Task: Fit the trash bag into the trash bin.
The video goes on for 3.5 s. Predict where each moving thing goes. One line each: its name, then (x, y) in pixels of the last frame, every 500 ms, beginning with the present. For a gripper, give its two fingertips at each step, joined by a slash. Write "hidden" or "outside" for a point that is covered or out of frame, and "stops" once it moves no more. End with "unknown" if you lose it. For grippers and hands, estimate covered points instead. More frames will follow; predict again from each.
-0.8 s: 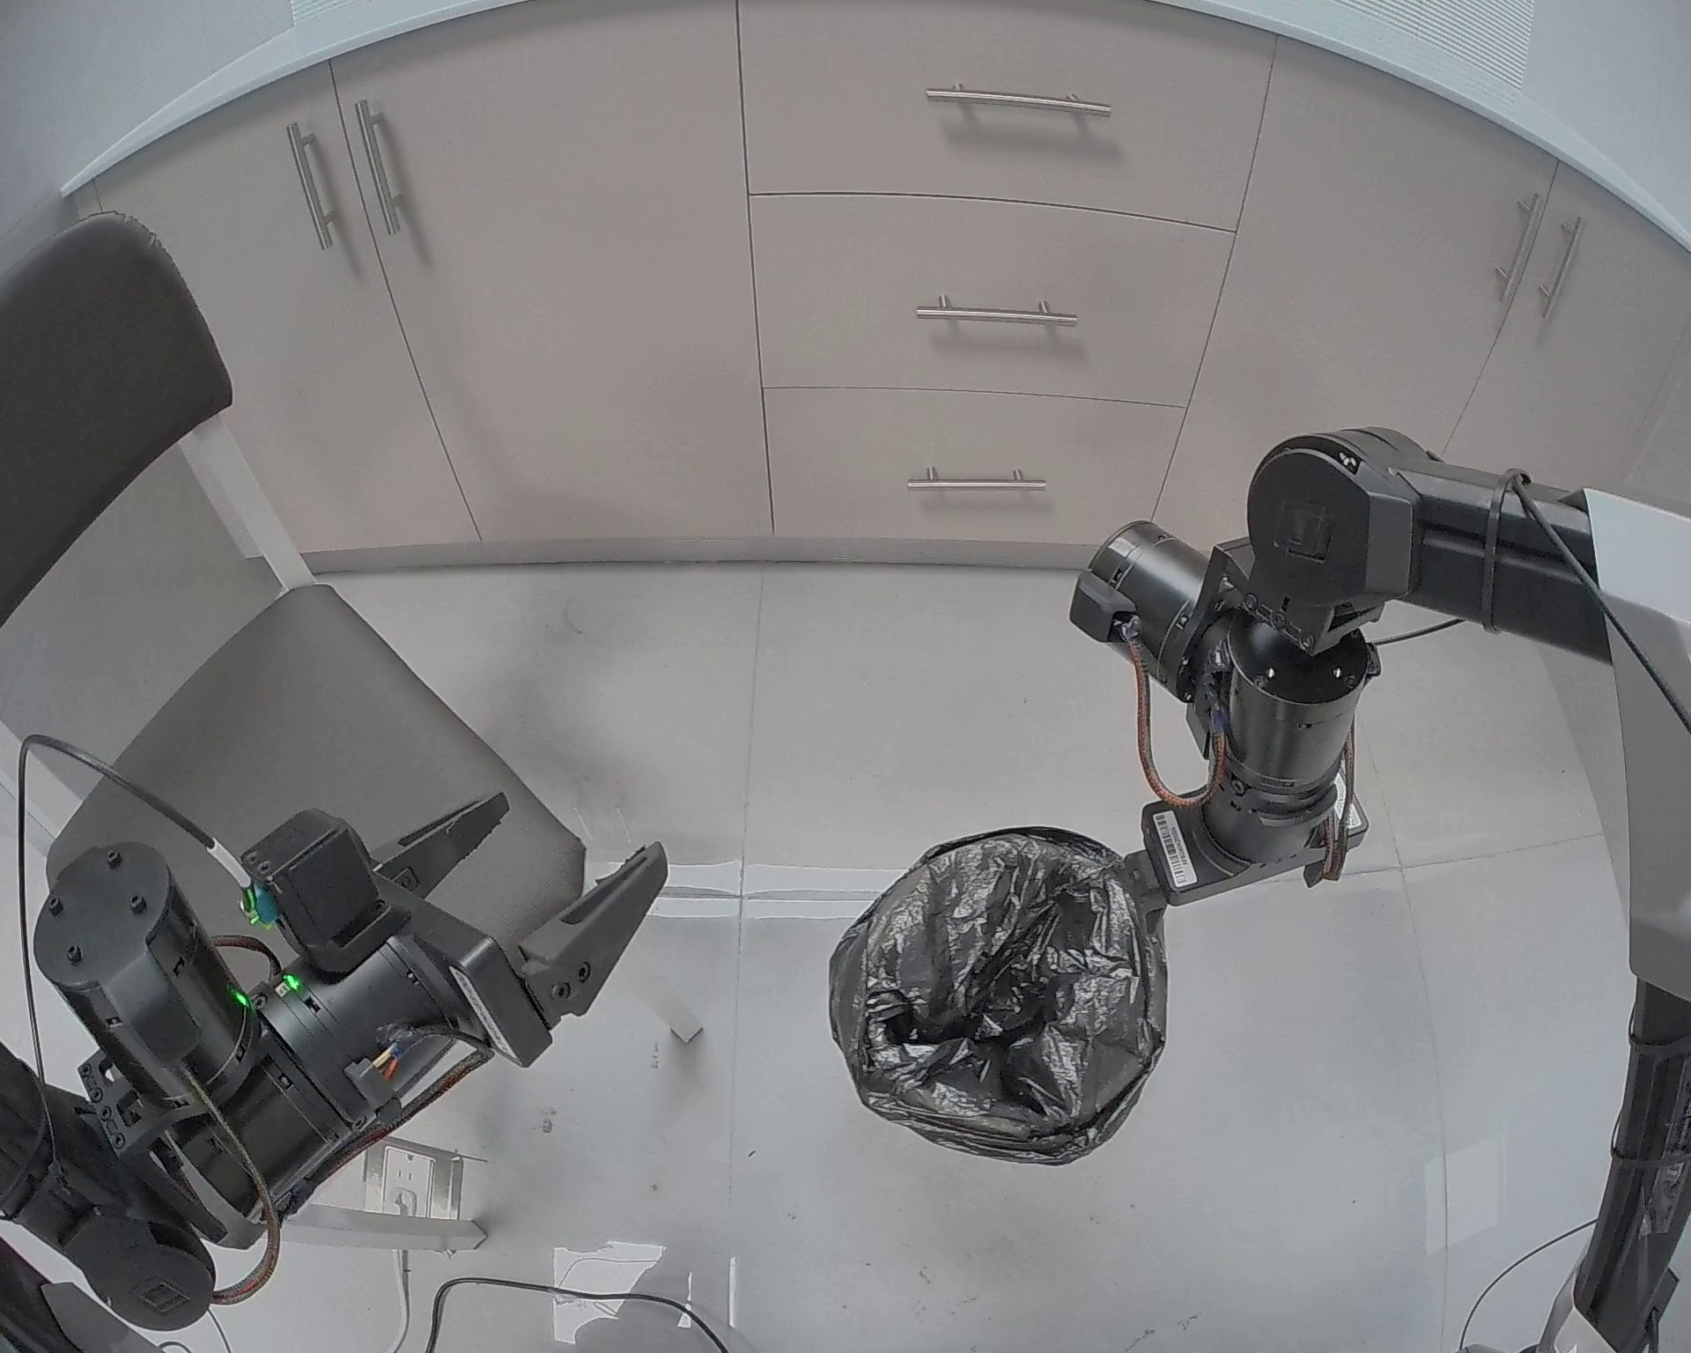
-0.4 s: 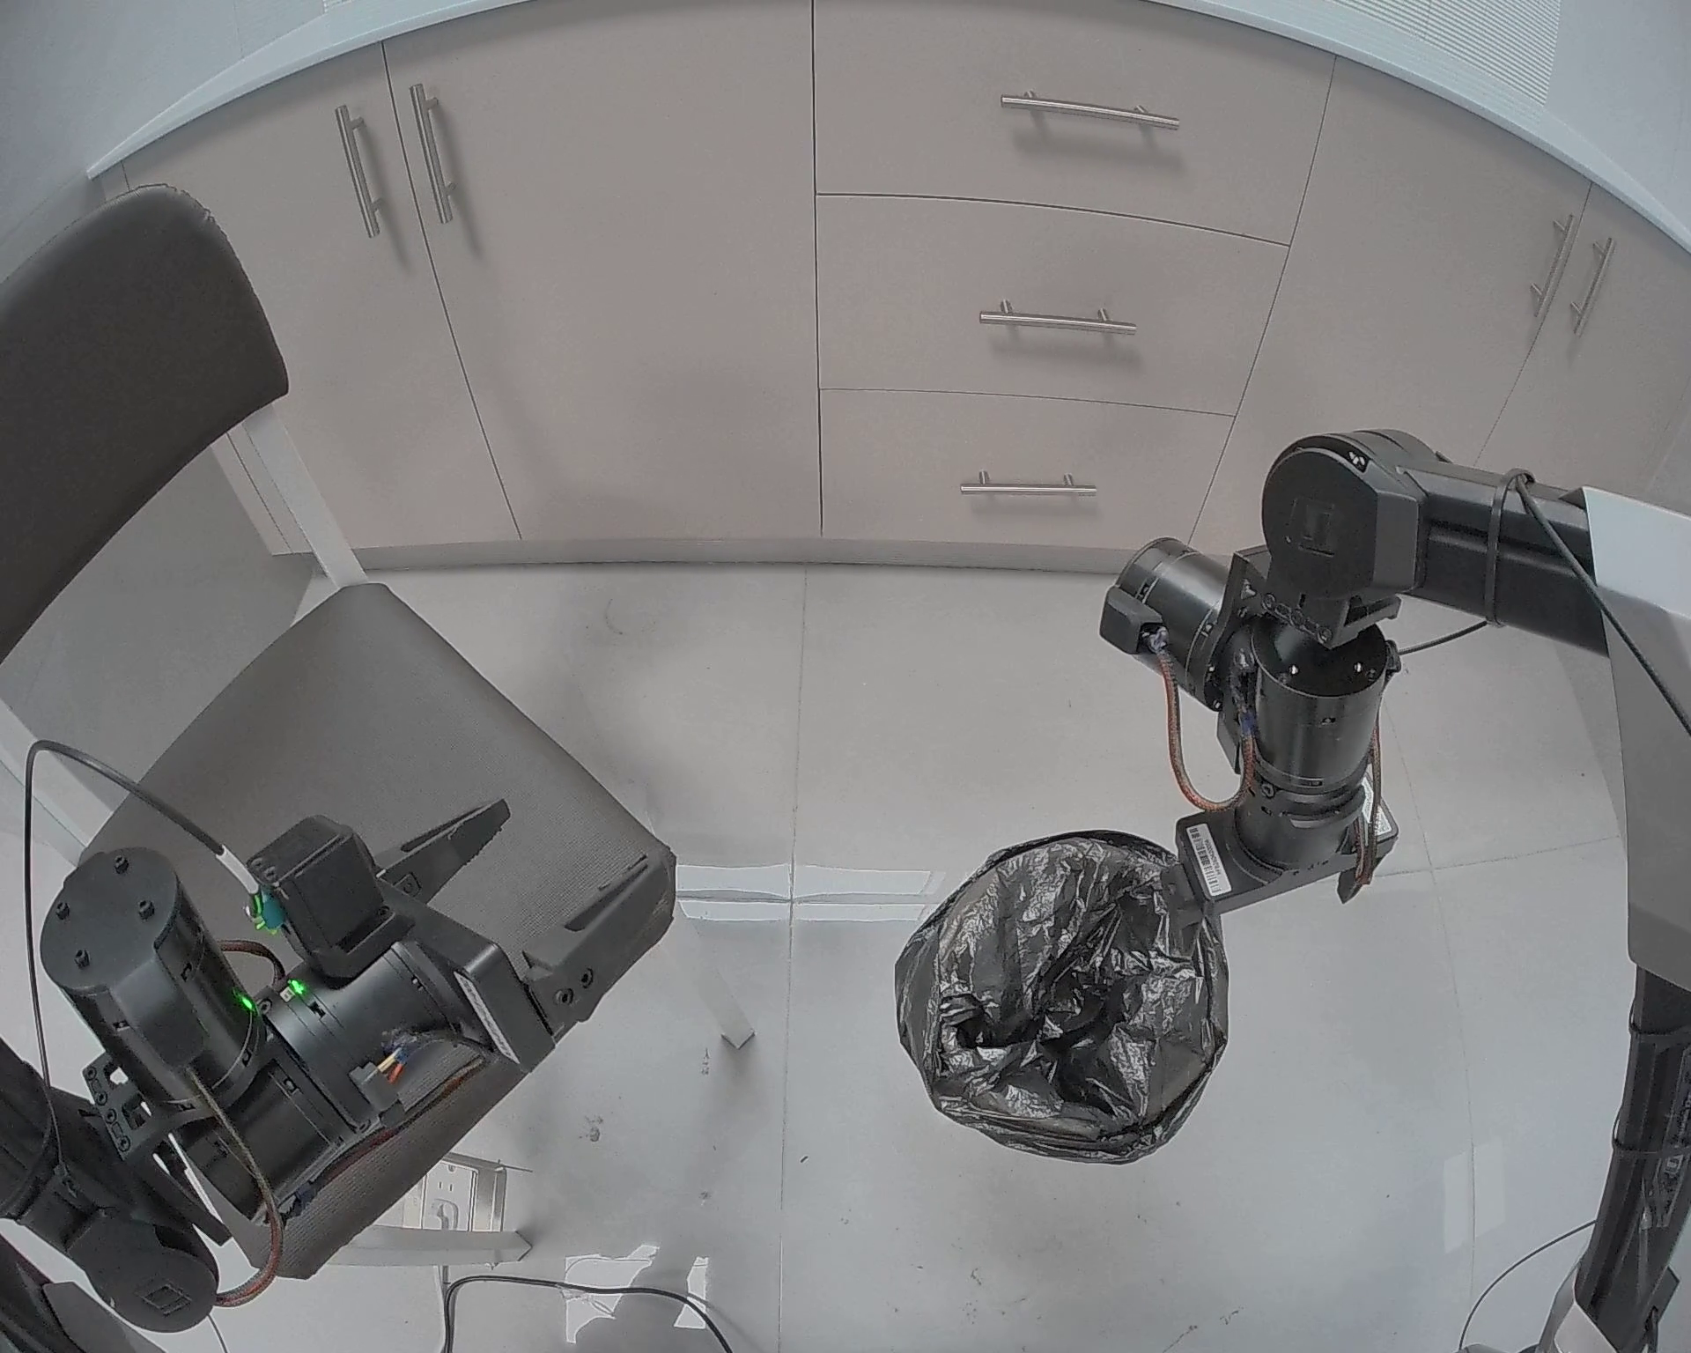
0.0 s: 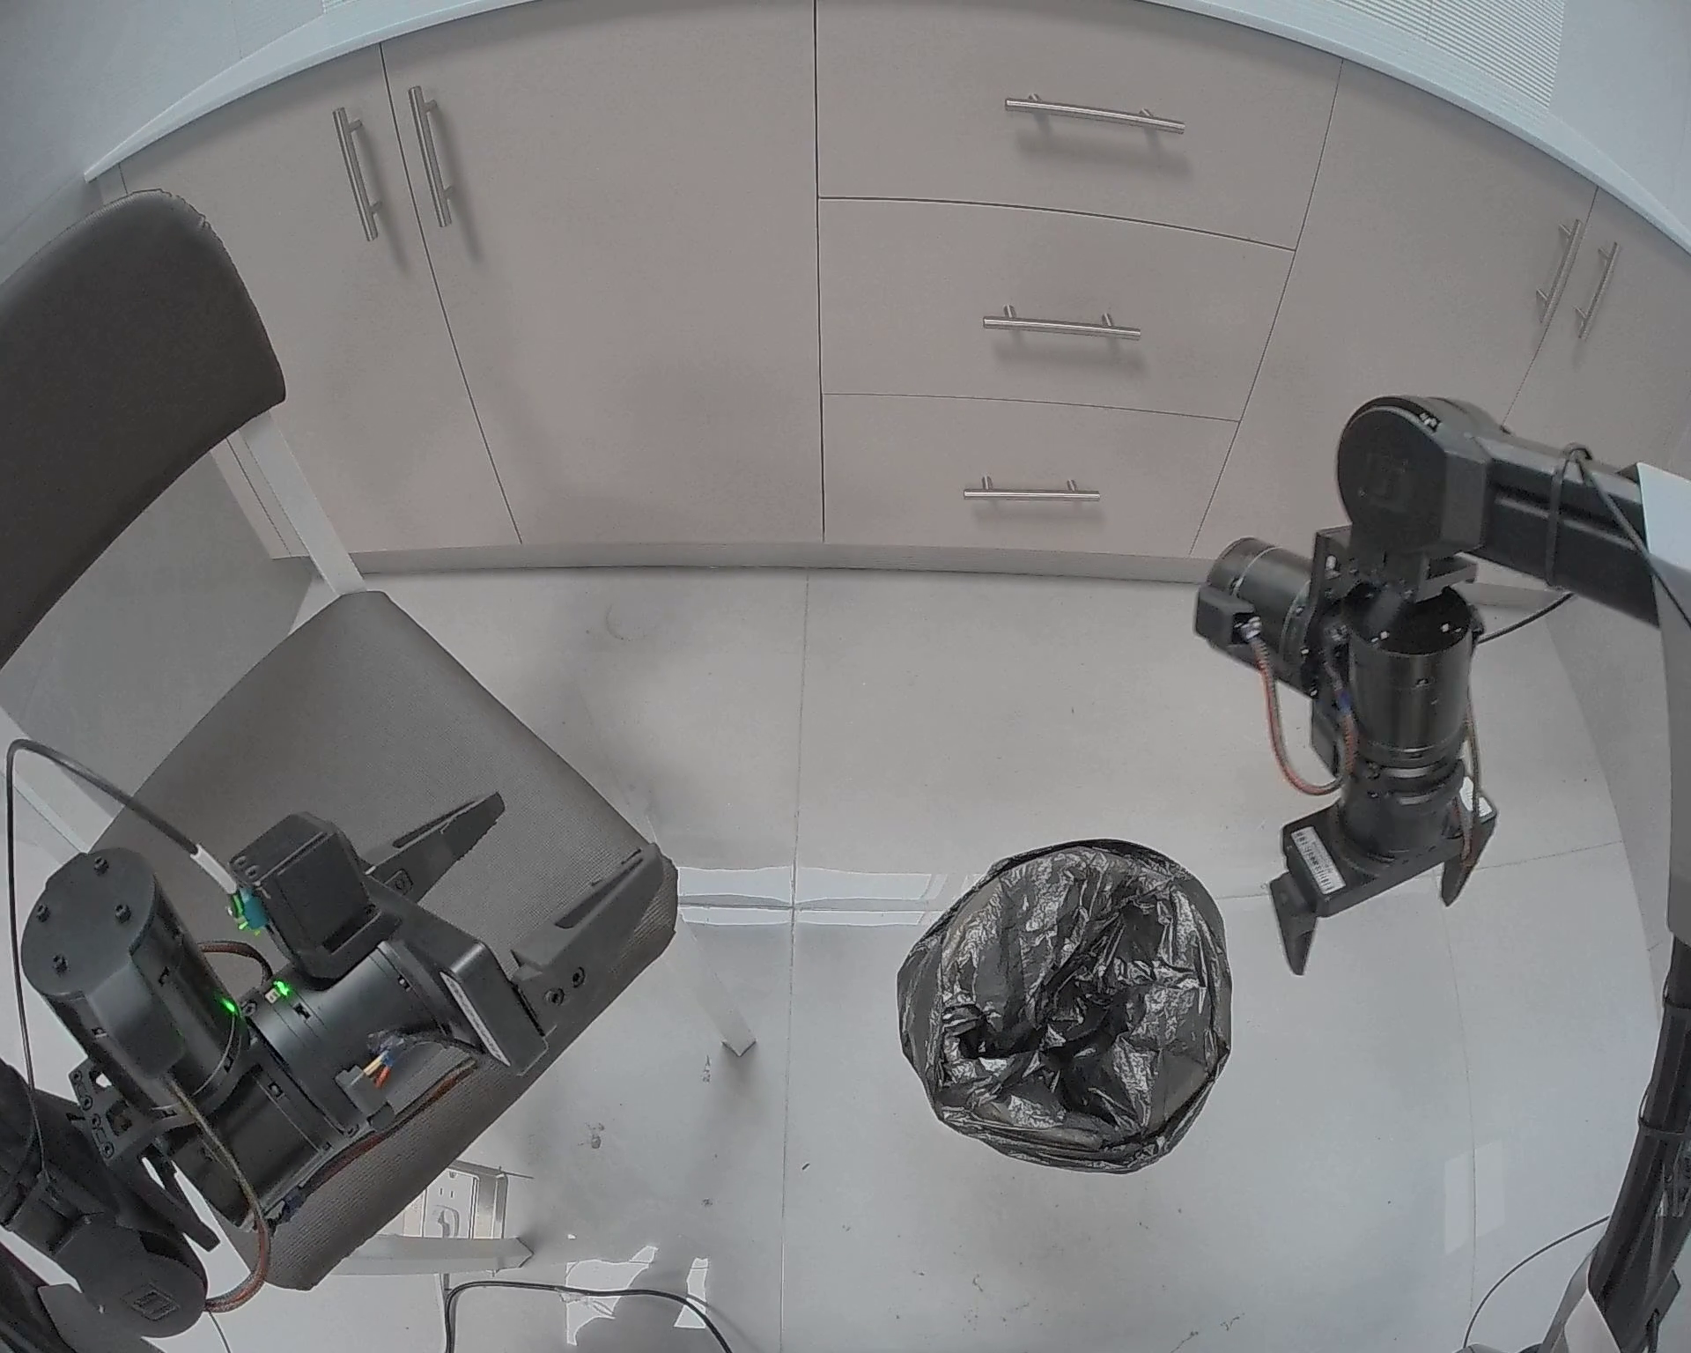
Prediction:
robot's left gripper: (495, 810)/(648, 862) (207, 746)/(364, 789) outside/(107, 923) outside/(15, 1029) outside/(91, 1113) (38, 1111)/(158, 1170) (71, 1133)/(194, 1199) (71, 1133)/(192, 1196)
robot's right gripper: (1310, 960)/(1448, 891) (1517, 823)/(1640, 798) outside outside outside outside (1638, 1092)/outside (1579, 1150)/(1672, 1087)

